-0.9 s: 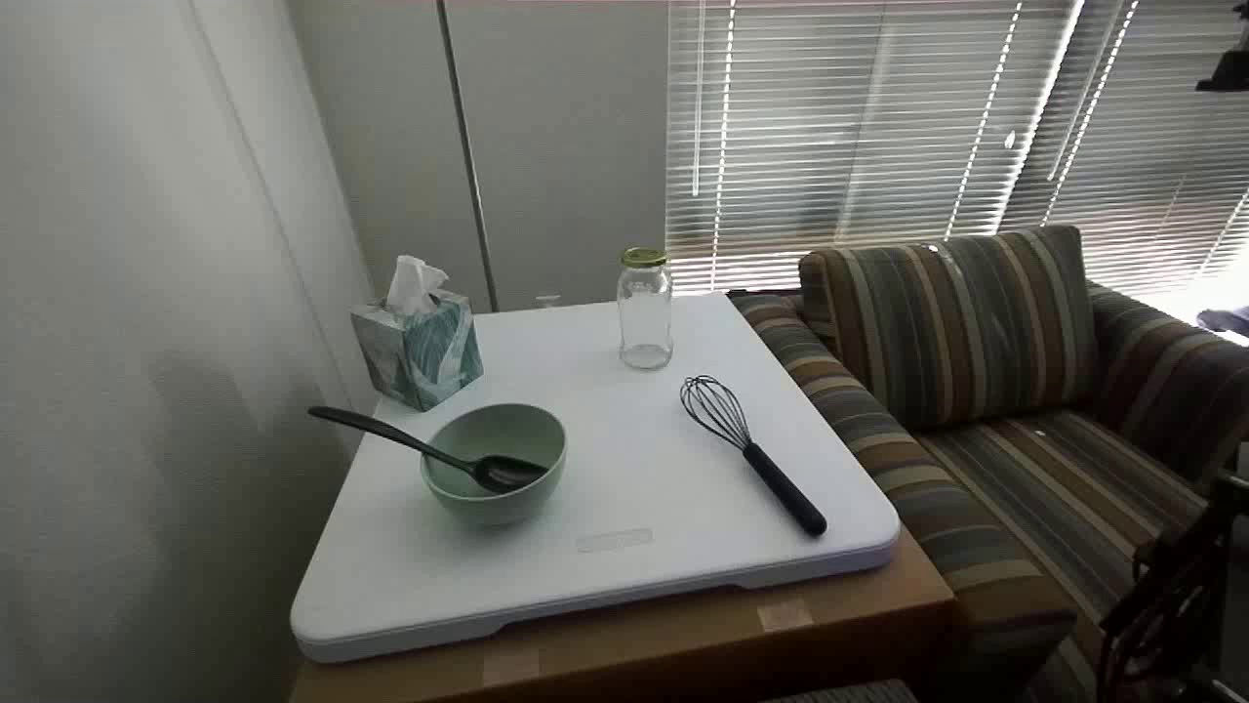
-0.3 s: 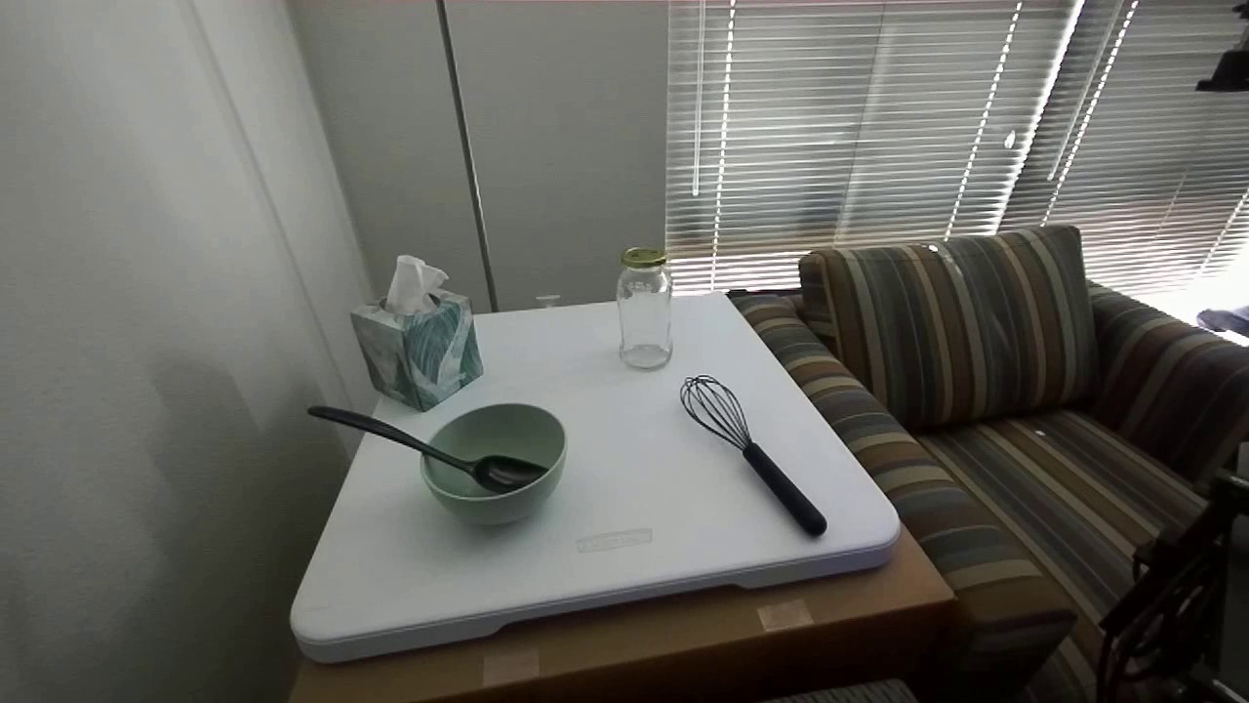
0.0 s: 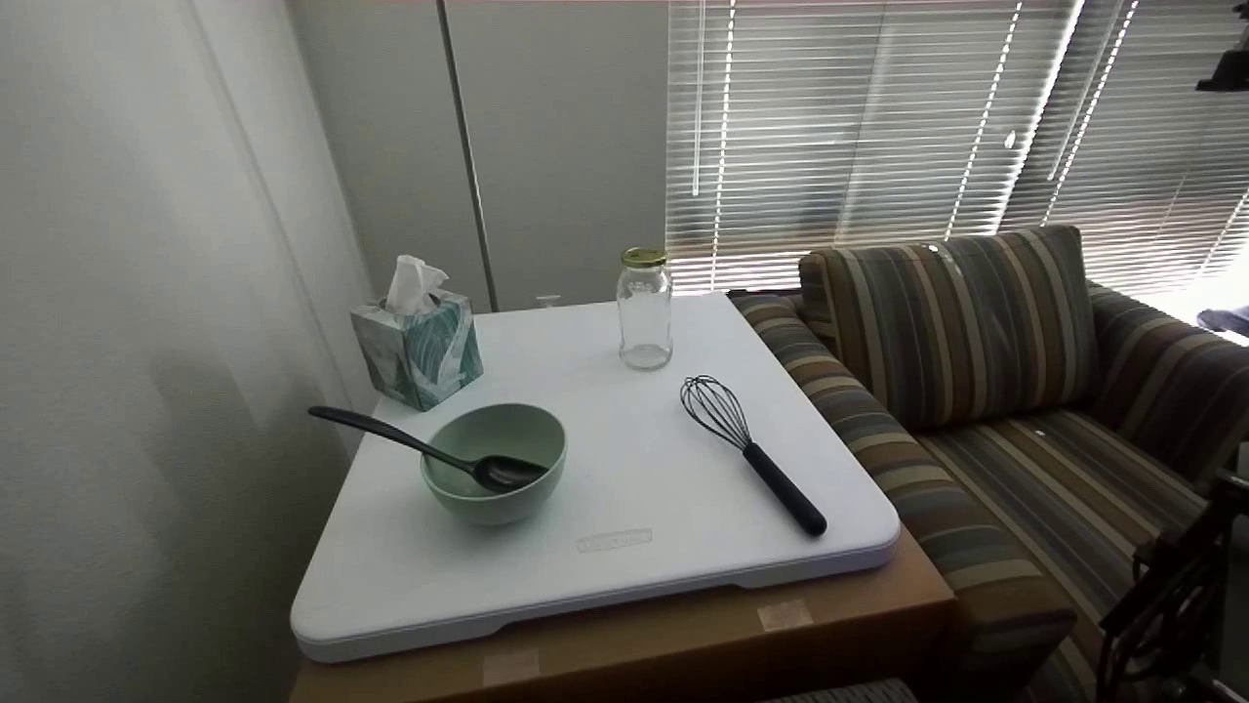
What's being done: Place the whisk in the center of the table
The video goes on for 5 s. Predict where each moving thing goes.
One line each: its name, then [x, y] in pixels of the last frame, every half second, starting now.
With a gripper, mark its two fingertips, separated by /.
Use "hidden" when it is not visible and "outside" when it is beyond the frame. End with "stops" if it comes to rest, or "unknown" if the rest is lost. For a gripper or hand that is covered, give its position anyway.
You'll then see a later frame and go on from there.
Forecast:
gripper: outside [1075, 87]/[1057, 75] [1048, 161]/[1018, 166] [999, 184]/[946, 183] [912, 293]/[850, 310] [863, 345]/[805, 372] [895, 353]/[833, 385] [874, 431]/[808, 467] [829, 469]/[756, 489] [803, 491]/[757, 491] [789, 485]/[770, 488]

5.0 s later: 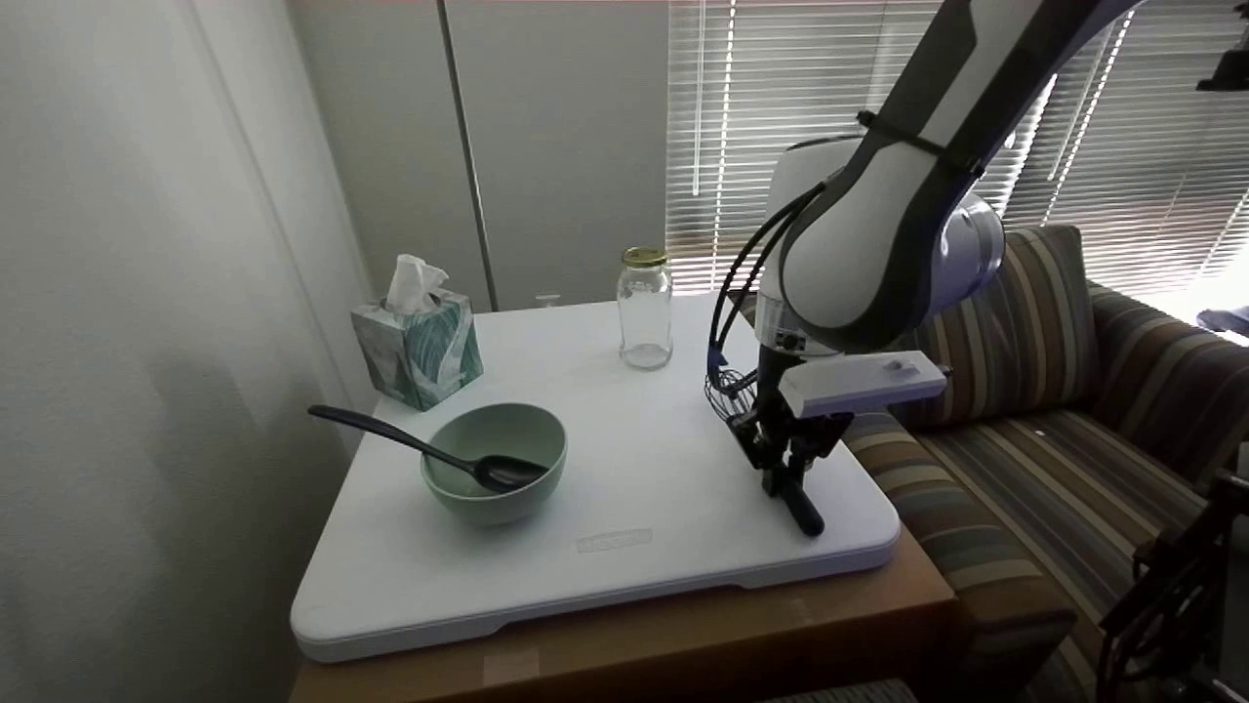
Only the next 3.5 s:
black whisk: [763, 451] [749, 443] [714, 379] [662, 364] [630, 376] [610, 381] stops
gripper: [789, 485]/[770, 488] [787, 474]/[773, 484] [755, 398]/[747, 412] [703, 383]/[695, 396] [669, 395]/[661, 408] [645, 399]/[633, 412] [651, 384]/[619, 418] [674, 365]/[631, 415]

